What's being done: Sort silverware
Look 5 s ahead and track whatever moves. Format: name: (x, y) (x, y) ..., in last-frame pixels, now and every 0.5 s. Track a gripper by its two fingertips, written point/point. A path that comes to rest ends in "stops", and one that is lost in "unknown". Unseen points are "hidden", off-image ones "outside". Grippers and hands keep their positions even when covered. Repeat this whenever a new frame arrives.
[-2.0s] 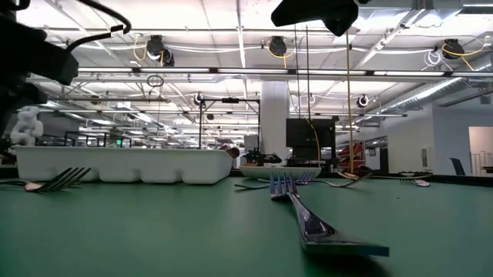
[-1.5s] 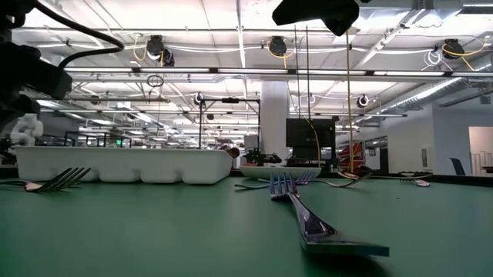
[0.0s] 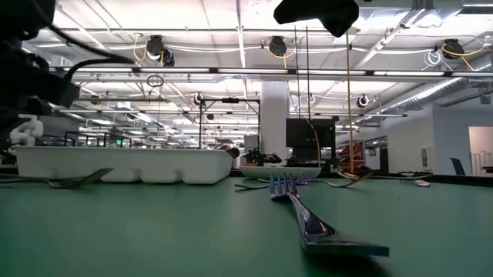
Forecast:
iridescent spoon: (35, 179) (54, 142) (73, 110) (106, 107) (136, 117) (147, 126) (158, 135) (159, 143) (160, 151) hidden hidden
robot's left gripper: outside outside (64, 110)/(61, 110) (107, 111)/(105, 111) (136, 119)/(134, 119) (150, 125)/(148, 125) (155, 140)/(153, 140) (149, 155)/(148, 155) (158, 155)/(153, 155) (163, 150)/(152, 151) (180, 120)/(169, 124)
robot's right gripper: (278, 19)/(278, 19) (278, 20)/(278, 20) (278, 20)/(278, 20) (276, 24)/(276, 24) (268, 53)/(268, 53) (277, 86)/(277, 86) (286, 113)/(286, 113) (283, 116)/(283, 116) stops

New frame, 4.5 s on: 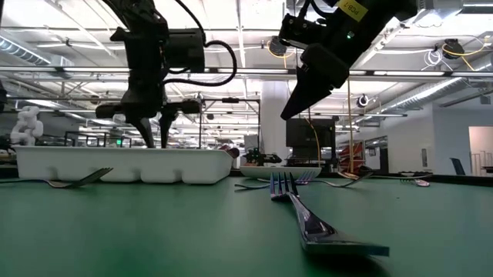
robot's left gripper: (163, 150)/(152, 151) (180, 120)/(169, 124) (195, 55)/(188, 59) (187, 8)/(178, 1) outside (215, 5)/outside outside (244, 12)/(241, 5) (244, 13)/(241, 6) (244, 13)/(241, 7) (245, 9)/(242, 0)
robot's right gripper: (283, 117)/(283, 117) (284, 117)/(284, 117) (297, 104)/(297, 104) (322, 81)/(322, 81) (449, 100)/(449, 100) outside outside outside outside outside outside

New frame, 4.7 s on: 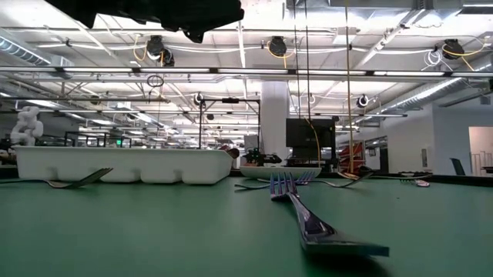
iridescent spoon: hidden (441, 45) (399, 27) (336, 16) (306, 18) (293, 26) (287, 38) (284, 42) (280, 42) (251, 22) (200, 34)
robot's left gripper: (244, 13)/(241, 7) (246, 2)/outside outside (302, 9)/outside (300, 13)/(302, 3) (294, 24)/(299, 15) (291, 30)/(296, 22) (293, 29)/(293, 28) (290, 35)/(290, 35) (264, 4)/(264, 4) (202, 32)/(202, 32)
robot's right gripper: outside (460, 76)/(460, 76) outside outside outside outside (288, 11)/(288, 11) (287, 12)/(288, 13) outside outside outside

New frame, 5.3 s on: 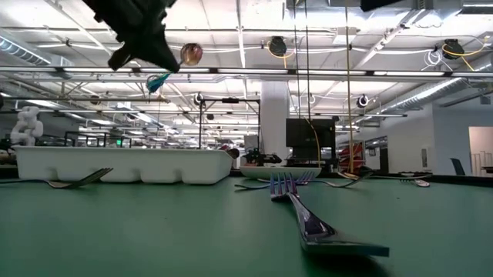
iridescent spoon: (174, 68) (162, 105) (152, 136) (151, 147) (151, 155) hidden hidden hidden hidden hidden hidden
robot's left gripper: (179, 70)/(179, 70) (163, 121)/(163, 121) (151, 141)/(151, 141) (152, 150)/(153, 150) (151, 164)/(151, 164) (152, 164)/(152, 164) (147, 166)/(158, 160) (172, 116)/(180, 107) (199, 64)/(203, 57) (202, 45)/(204, 39) (202, 45)/(204, 39)
robot's right gripper: (359, 2)/(362, 10) (365, 7)/(368, 14) (364, 7)/(367, 14) (361, 6)/(365, 14) (360, 4)/(364, 12) (360, 4)/(363, 12) (360, 4)/(363, 12) (360, 4)/(363, 12) (346, 23)/(353, 30) (370, 111)/(379, 108) (358, 135)/(365, 132)

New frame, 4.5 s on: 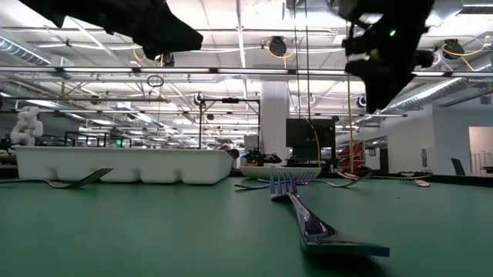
iridescent spoon: (384, 177) (384, 177) (384, 177) (384, 177) (384, 177) (383, 172) (371, 144) (330, 105) (306, 99) (281, 93) (263, 98)
robot's left gripper: (202, 45)/(204, 39) (202, 45)/(204, 39) (202, 45)/(204, 39) (202, 46)/(204, 39) (202, 47)/(203, 41) (202, 47)/(203, 41) (204, 39)/(206, 30) (227, 53)/(232, 41) (247, 77)/(252, 63) (256, 87)/(263, 74) (251, 93)/(259, 82)
robot's right gripper: (370, 111)/(379, 108) (358, 135)/(365, 132) (371, 165)/(378, 162) (370, 175)/(377, 173) (377, 182)/(382, 179) (383, 179)/(383, 179) (365, 143)/(365, 143) (322, 103)/(322, 103) (293, 83)/(293, 83) (274, 90)/(274, 90) (254, 96)/(254, 96)

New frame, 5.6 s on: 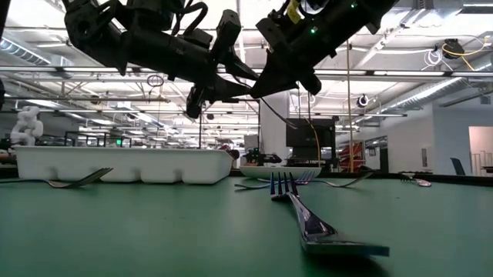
iridescent spoon: (259, 96) (257, 94) (258, 85) (230, 60) (200, 54) (195, 70) (200, 73) (206, 70) (212, 66) (218, 65) (220, 62)
robot's left gripper: (254, 89)/(261, 77) (258, 82)/(259, 81) (261, 80)/(261, 79) (246, 55)/(246, 54) (210, 38)/(210, 37) (212, 56)/(212, 56) (217, 63)/(217, 62) (221, 54)/(221, 54) (223, 54)/(223, 54) (226, 66)/(226, 54) (229, 60)/(229, 60)
robot's right gripper: (253, 93)/(253, 93) (252, 92)/(252, 92) (261, 82)/(266, 86) (285, 69)/(290, 75) outside/(267, 3) outside outside/(232, 1) (210, 15)/(218, 28) (219, 21)/(219, 22) (231, 15)/(231, 15) (236, 18)/(236, 18)

